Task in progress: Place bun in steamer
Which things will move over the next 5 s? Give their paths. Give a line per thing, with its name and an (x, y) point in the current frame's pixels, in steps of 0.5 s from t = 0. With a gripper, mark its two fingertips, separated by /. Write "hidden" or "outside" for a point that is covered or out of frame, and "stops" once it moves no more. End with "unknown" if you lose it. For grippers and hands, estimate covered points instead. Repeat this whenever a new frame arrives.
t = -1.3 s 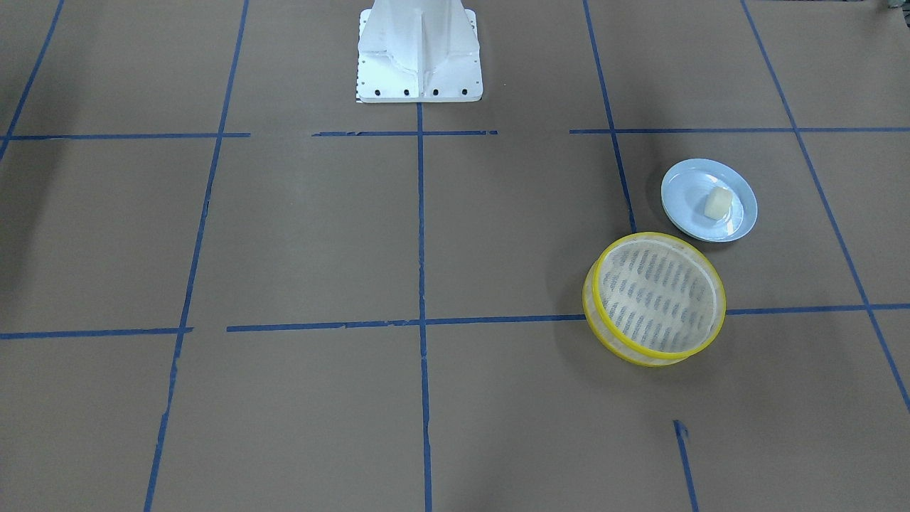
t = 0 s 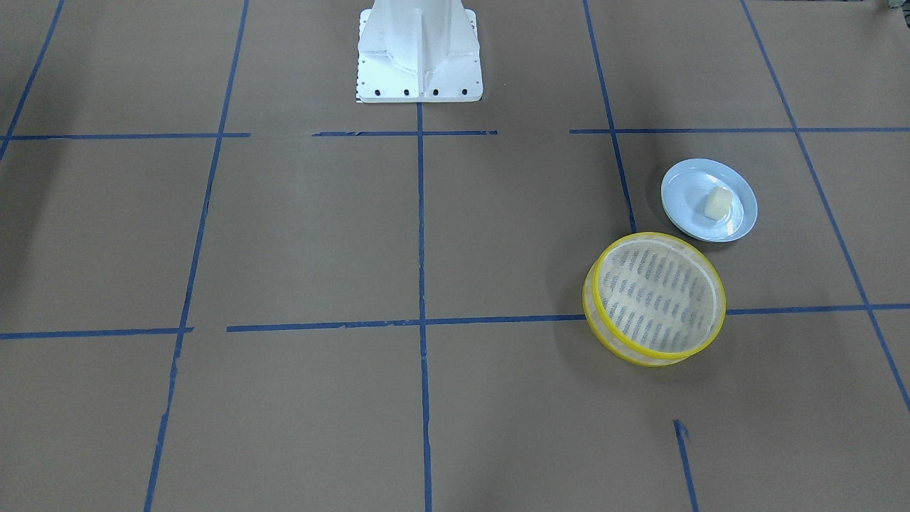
white bun: (718, 203) (718, 203) (718, 203) (718, 203) (718, 203) (718, 204) (717, 204) (716, 205) (714, 205) (711, 205) (703, 217)
robot's left gripper: outside outside (868, 206)/(816, 196) (773, 204)/(726, 191) (742, 205)/(697, 191) (741, 210)/(698, 197) (737, 211)/(699, 199) (733, 210)/(698, 199) (729, 209)/(698, 199) (722, 208)/(700, 201) (703, 204)/(688, 200)

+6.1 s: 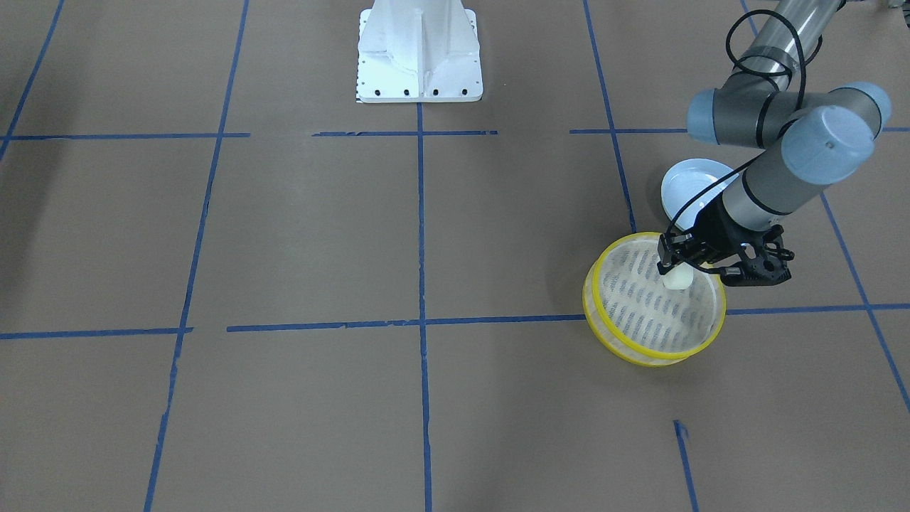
white bun: (677, 273) (667, 277) (658, 280) stops
robot's left gripper: (678, 269)/(663, 269) (672, 283)/(657, 284) (660, 279)/(644, 280) (658, 279)/(641, 280) (662, 279)/(637, 280) (696, 284)/(653, 286) (844, 271)/(788, 274) outside outside outside outside

